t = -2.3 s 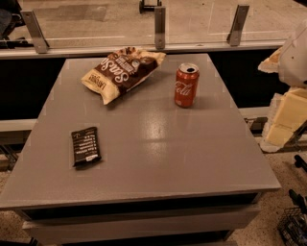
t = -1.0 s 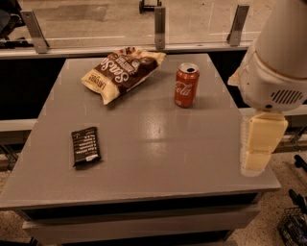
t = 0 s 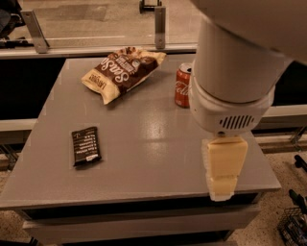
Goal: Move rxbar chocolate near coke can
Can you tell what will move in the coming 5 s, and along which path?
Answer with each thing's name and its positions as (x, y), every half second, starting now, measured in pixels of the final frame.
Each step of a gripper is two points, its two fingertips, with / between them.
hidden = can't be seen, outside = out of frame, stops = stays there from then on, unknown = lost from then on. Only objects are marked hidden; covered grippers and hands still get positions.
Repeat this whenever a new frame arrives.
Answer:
robot gripper with yellow fingers: (220, 198)/(197, 100) (219, 198)/(196, 100) (219, 194)/(193, 97) (218, 187)/(190, 95) (209, 180)/(182, 101) (197, 178)/(171, 109) (184, 179)/(155, 115) (168, 182)/(139, 121) (151, 187)/(122, 128) (137, 199)/(109, 140) (124, 203)/(95, 145)

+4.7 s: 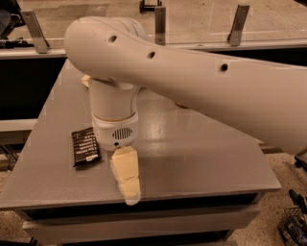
black rxbar chocolate bar: (86, 147) (78, 147) (69, 147) (64, 148) stops
robot gripper with yellow fingers: (132, 202)/(105, 144) (119, 204)/(91, 145) (106, 205)/(77, 147) (97, 205)/(67, 145) (97, 200)/(65, 138) (84, 197)/(49, 133) (66, 201)/(29, 136) (56, 200)/(20, 141) (46, 199)/(12, 146) (56, 192)/(23, 148) (69, 183)/(32, 143)

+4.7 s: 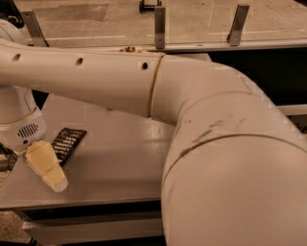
black rxbar chocolate bar: (64, 148) (64, 148) (64, 148) (64, 148) (64, 148) (64, 148) (64, 148) (64, 148) (65, 148) (67, 148) (71, 148)
robot gripper with yellow fingers: (61, 189)/(26, 148) (73, 180)/(35, 140) (83, 176)/(42, 137) (86, 176)/(45, 138) (79, 178)/(38, 141) (76, 179)/(36, 141) (76, 180)/(37, 145) (72, 179)/(39, 149) (66, 174)/(43, 153) (61, 169)/(46, 156) (63, 168)/(50, 157)

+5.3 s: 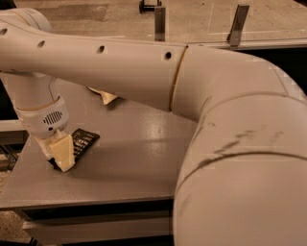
black rxbar chocolate bar: (74, 149) (80, 147) (94, 142) (100, 138) (105, 133) (110, 127) (115, 120) (117, 111) (120, 102) (130, 100) (139, 99)
robot gripper with yellow fingers: (66, 170)/(53, 158) (73, 166)/(59, 155) (88, 158)/(75, 146) (95, 151)/(82, 140) (100, 147)/(87, 135) (105, 140)/(93, 129) (110, 131)/(98, 120) (112, 121)/(100, 110) (116, 111)/(104, 101) (126, 107)/(116, 98) (136, 106)/(125, 96)

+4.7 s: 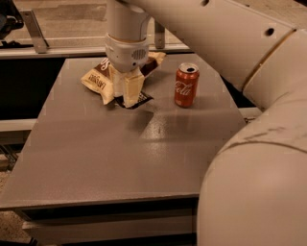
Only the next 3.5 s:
black rxbar chocolate bar: (134, 99) (142, 99) (150, 98) (154, 99) (153, 100) (151, 103) (151, 112) (152, 118)
robot gripper with yellow fingers: (130, 106)/(119, 97) (139, 105)/(128, 96) (147, 105)/(137, 96) (152, 105)/(141, 96) (151, 106)/(141, 97) (149, 108)/(138, 98) (159, 112)/(131, 88) (167, 114)/(123, 77)

